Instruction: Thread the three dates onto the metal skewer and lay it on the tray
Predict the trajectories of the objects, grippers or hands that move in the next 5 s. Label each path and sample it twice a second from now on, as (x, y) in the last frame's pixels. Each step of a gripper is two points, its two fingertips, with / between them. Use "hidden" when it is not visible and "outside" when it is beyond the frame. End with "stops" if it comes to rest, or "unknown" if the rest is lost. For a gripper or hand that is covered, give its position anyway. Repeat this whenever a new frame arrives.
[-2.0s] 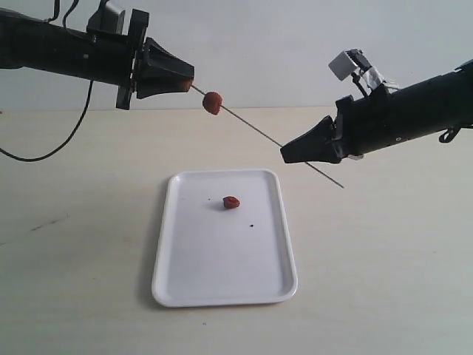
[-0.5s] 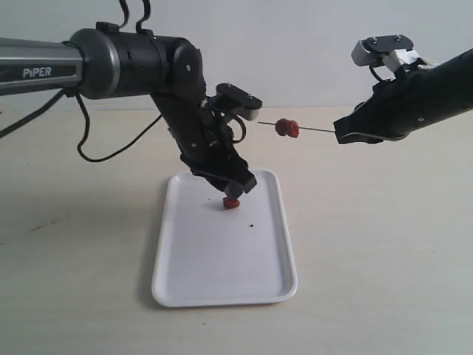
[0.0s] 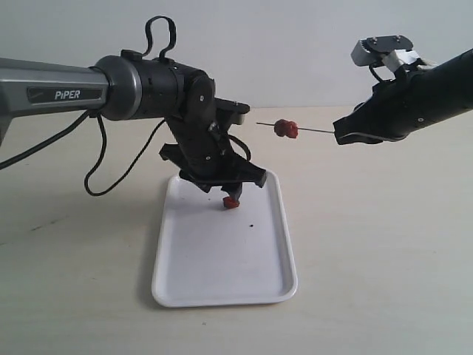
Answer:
thin metal skewer: (319, 130) (318, 132) (317, 132) (316, 132) (316, 132) (316, 132) (313, 136) (292, 129) (291, 121) (290, 113) (267, 104)
red date: (292, 129) (290, 131) (288, 131) (287, 131) (287, 131) (286, 131) (282, 135) (256, 127) (253, 115) (250, 104) (225, 94)
red date: (282, 128) (279, 129) (278, 129) (277, 129) (277, 129) (276, 129) (270, 133) (244, 125) (240, 112) (236, 98) (210, 88)
red date: (231, 202) (231, 202) (231, 202) (231, 202) (230, 202) (210, 204) (186, 167) (193, 117) (180, 94) (167, 71) (127, 61)
robot's left gripper: (212, 190)/(242, 198) (226, 194)/(258, 198) (218, 205)/(250, 209) (222, 205)/(245, 208) (224, 206)/(243, 208) (218, 207)/(232, 210) (183, 169)/(198, 170) (197, 114)/(206, 104) (187, 77)/(193, 65) (174, 71)/(179, 59) (126, 63)/(131, 50)
robot's right gripper: (338, 138)/(339, 138) (337, 139)/(338, 139) (336, 139)/(337, 139) (335, 139)/(336, 139) (335, 139)/(336, 139) (335, 139)/(335, 139) (333, 141)/(334, 140) (306, 134)/(307, 133) (350, 120)/(350, 120) (319, 127)/(320, 127) (316, 113)/(316, 113)

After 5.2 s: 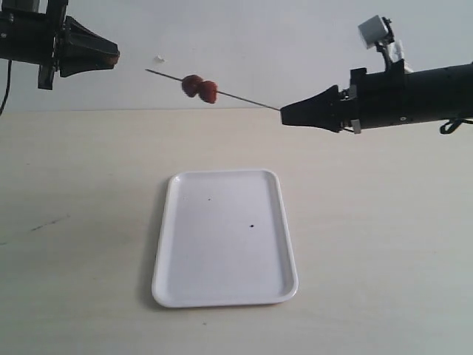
thin metal skewer: (250, 101) (244, 101) (238, 106) (232, 112) (231, 111) (230, 109) (230, 108) (234, 106) (234, 106) (232, 106) (225, 104)
red date: (208, 92) (201, 92) (195, 98) (190, 105) (189, 103) (188, 101) (188, 99) (193, 98) (193, 98) (191, 96) (183, 92)
red date: (192, 86) (185, 86) (179, 92) (174, 99) (173, 97) (171, 95) (171, 94) (177, 92) (177, 91) (174, 89) (167, 85)
red date: (109, 59) (110, 68) (115, 71) (119, 74) (114, 74) (109, 73) (110, 74) (110, 74) (120, 74) (125, 73) (122, 68)
robot's left gripper: (117, 63)/(121, 51) (114, 74)/(119, 61) (117, 82)/(123, 70) (123, 80)/(128, 68) (114, 78)/(119, 66) (113, 80)/(118, 68) (120, 82)/(125, 69) (118, 80)/(122, 67) (129, 80)/(134, 67) (131, 80)/(135, 67) (129, 73)/(133, 60)
robot's right gripper: (282, 116)/(283, 116) (276, 115)/(276, 115) (276, 125)/(277, 125) (267, 126)/(267, 126) (264, 126)/(264, 125) (264, 123)/(265, 123) (264, 123)/(265, 122) (268, 121)/(268, 121) (268, 121)/(268, 121) (266, 122)/(266, 121) (254, 121)/(254, 121)

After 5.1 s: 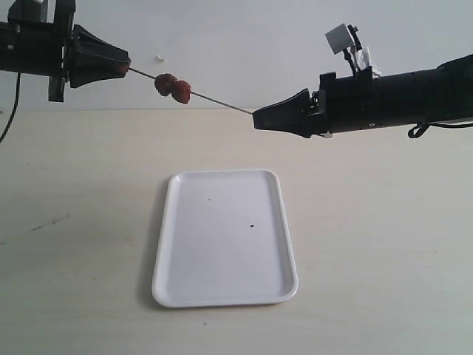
thin metal skewer: (224, 104) (218, 102) (216, 101) (214, 99) (212, 97) (210, 95) (208, 95) (203, 97) (213, 103) (215, 104) (236, 136)
red date: (181, 92) (176, 87) (176, 84) (175, 81) (175, 77) (174, 73) (171, 76) (167, 85) (184, 95) (180, 98) (203, 131)
red date: (166, 84) (161, 78) (160, 75) (160, 72) (160, 68) (160, 64) (156, 67) (151, 77) (168, 90) (165, 92) (189, 128)
red date: (122, 67) (122, 57) (122, 54) (126, 52) (130, 50) (136, 51) (139, 58) (131, 65) (149, 82) (145, 84) (172, 123)
robot's left gripper: (129, 72)/(133, 59) (130, 63)/(134, 49) (131, 59)/(134, 45) (131, 54)/(134, 44) (136, 51)/(139, 42) (147, 51)/(149, 43) (155, 60)/(159, 46) (145, 65)/(150, 42) (99, 61)/(104, 42) (81, 63)/(86, 51) (67, 57)/(71, 43)
robot's right gripper: (253, 120)/(253, 120) (245, 122)/(246, 121) (244, 121)/(245, 121) (243, 118)/(244, 118) (237, 119)/(238, 119) (237, 118)/(237, 118) (234, 115)/(234, 114) (230, 115)/(230, 115) (242, 127)/(242, 127) (241, 117)/(241, 118) (257, 161)/(257, 161)

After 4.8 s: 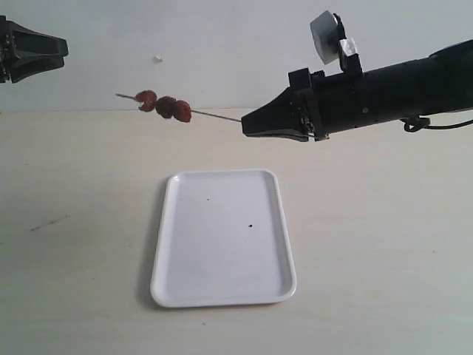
thin metal skewer: (220, 117) (259, 165) (265, 178) (248, 223) (243, 239) stops
red date: (182, 111) (235, 161) (239, 166) hidden hidden (220, 214) stops
red date: (166, 107) (223, 159) (230, 162) hidden hidden (210, 205) stops
red date: (146, 101) (211, 157) (221, 158) (205, 178) (203, 194) stops
robot's left gripper: (67, 60)/(72, 47) (70, 55)/(74, 41) (70, 55)/(74, 41) (87, 56)/(91, 42) (92, 56)/(96, 43) (93, 51)/(93, 51) outside outside outside stops
robot's right gripper: (242, 128)/(243, 129) (275, 174)/(276, 174) (273, 189)/(274, 188) (252, 219)/(253, 218) (242, 254)/(269, 232) (266, 217)/(301, 195) (297, 189)/(318, 178) (349, 190)/(349, 190) (348, 200)/(348, 200) (354, 194)/(354, 194) outside

